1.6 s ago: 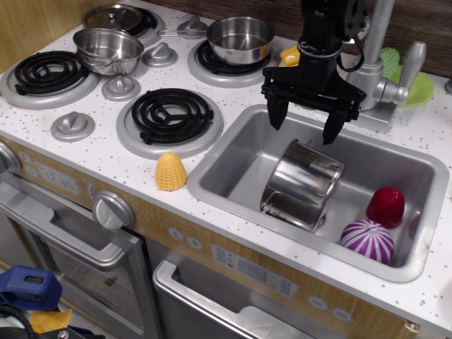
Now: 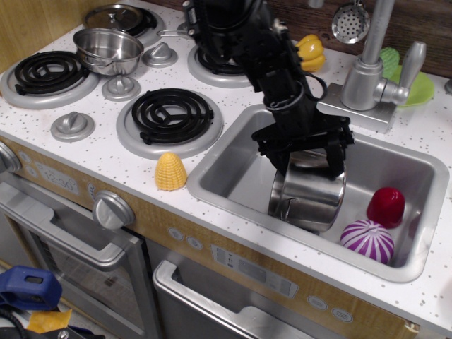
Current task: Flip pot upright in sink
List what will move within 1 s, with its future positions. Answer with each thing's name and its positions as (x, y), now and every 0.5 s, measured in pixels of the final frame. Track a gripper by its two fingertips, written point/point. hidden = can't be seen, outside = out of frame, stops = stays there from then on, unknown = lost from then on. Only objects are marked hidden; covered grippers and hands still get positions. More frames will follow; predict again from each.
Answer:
steel pot: (308, 191) (307, 189) (285, 180)
black gripper: (285, 176)/(336, 177) (304, 170)/(330, 170) (307, 169)/(317, 170)

